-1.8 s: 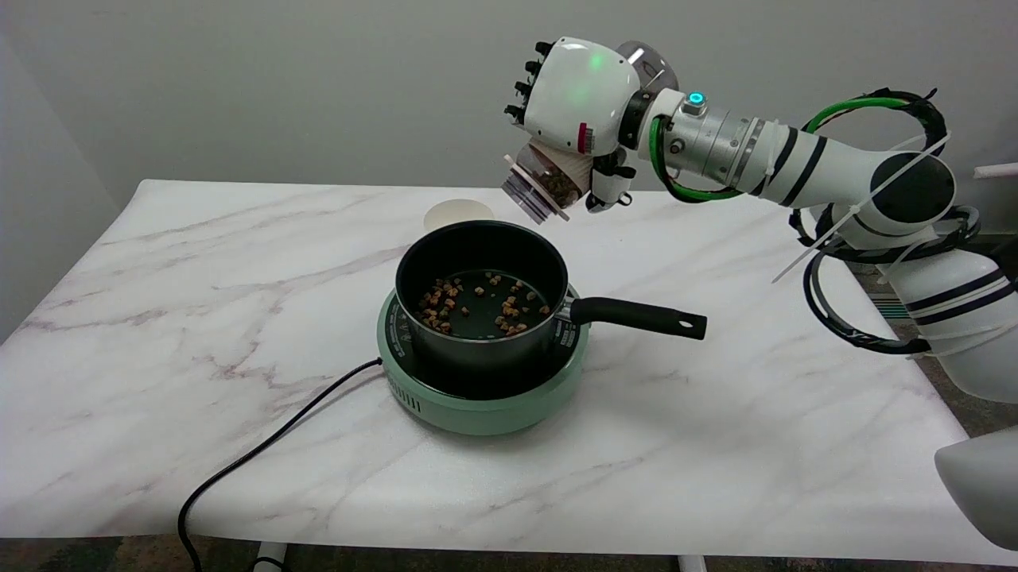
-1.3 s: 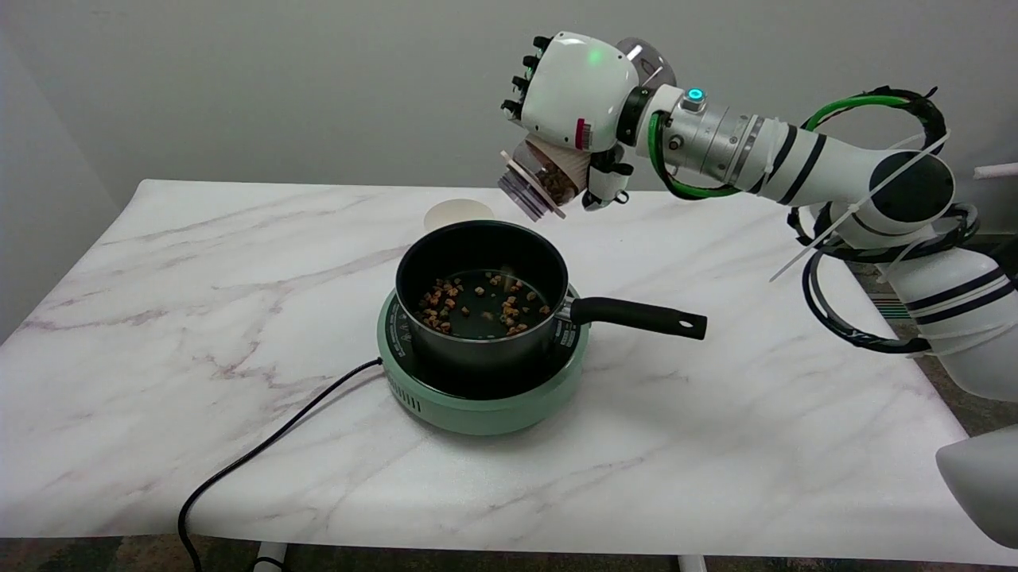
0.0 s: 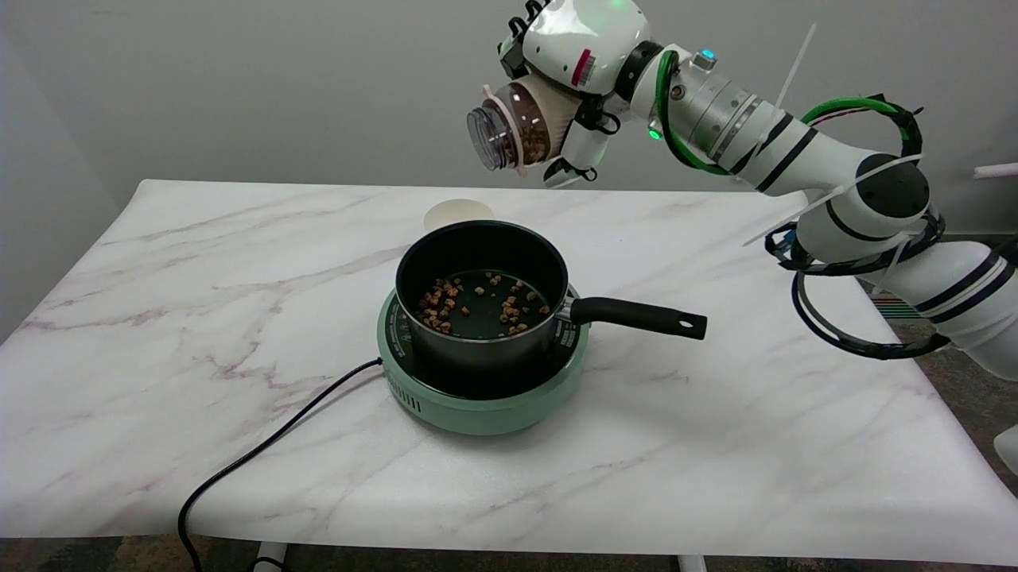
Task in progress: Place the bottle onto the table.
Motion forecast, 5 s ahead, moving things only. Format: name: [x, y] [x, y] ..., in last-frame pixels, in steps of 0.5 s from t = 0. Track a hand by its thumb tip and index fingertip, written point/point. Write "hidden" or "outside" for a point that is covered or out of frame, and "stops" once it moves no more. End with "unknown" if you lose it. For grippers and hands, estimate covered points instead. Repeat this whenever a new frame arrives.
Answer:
clear bottle with beige sleeve: [569, 111] [572, 95] [576, 81] [582, 72] [589, 65] [598, 63] [609, 67] [641, 82] [683, 90] [713, 96] [726, 103]
white five-fingered robot hand: [547, 181]/[514, 89] [541, 165]/[522, 69] [536, 148]/[533, 50] [535, 126]/[549, 33] [537, 99]/[564, 23] [545, 79]/[574, 22] [558, 68]/[585, 24] [595, 78]/[618, 39] [642, 87]/[662, 48] [676, 90]/[694, 54] [693, 93]/[709, 60]

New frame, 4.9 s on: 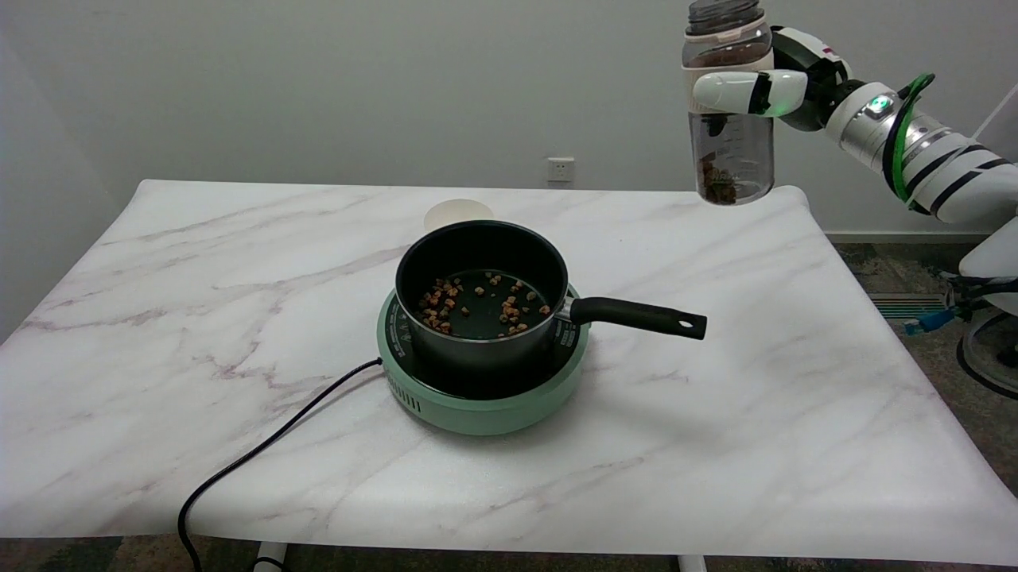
clear bottle with beige sleeve: [728, 100] [717, 114] [702, 120] [687, 125] [686, 134] [684, 155] [691, 178] [700, 200] [706, 208] [713, 208] [721, 207]
white five-fingered robot hand: [695, 91]/[711, 57] [686, 105]/[702, 73] [670, 114]/[686, 80] [654, 122]/[670, 87] [651, 131]/[669, 97] [651, 150]/[666, 119] [659, 172]/[675, 142] [668, 192]/[686, 165] [674, 200]/[694, 172] [680, 200]/[704, 172] [685, 200]/[715, 171]

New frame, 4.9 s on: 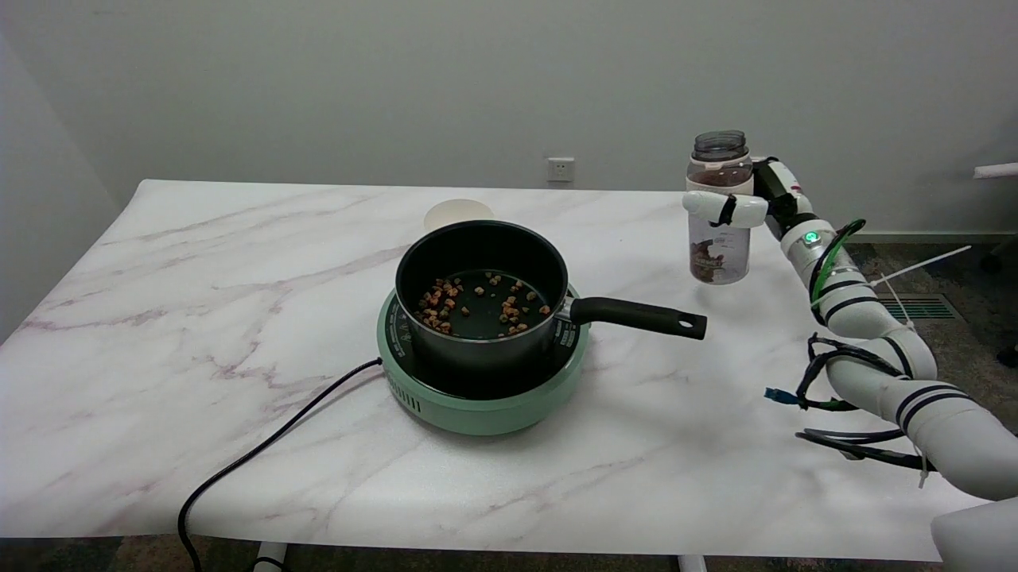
clear bottle with beige sleeve: [719, 208] [730, 203] [752, 202] [751, 209] [744, 218] [740, 227] [739, 237] [739, 243] stops
white five-fingered robot hand: [684, 200]/[713, 172] [689, 200]/[725, 167] [713, 189]/[752, 165] [716, 192]/[757, 173] [709, 203]/[752, 183] [701, 214]/[747, 192] [698, 227]/[744, 200] [699, 234]/[745, 204] [702, 237]/[748, 207] [703, 254]/[762, 200] [721, 278]/[787, 184]
human hand on the left: outside outside outside outside outside outside [130, 114]/[135, 133] [145, 109]/[149, 128] [156, 108]/[159, 129] [142, 111]/[146, 130] [145, 118]/[150, 138]

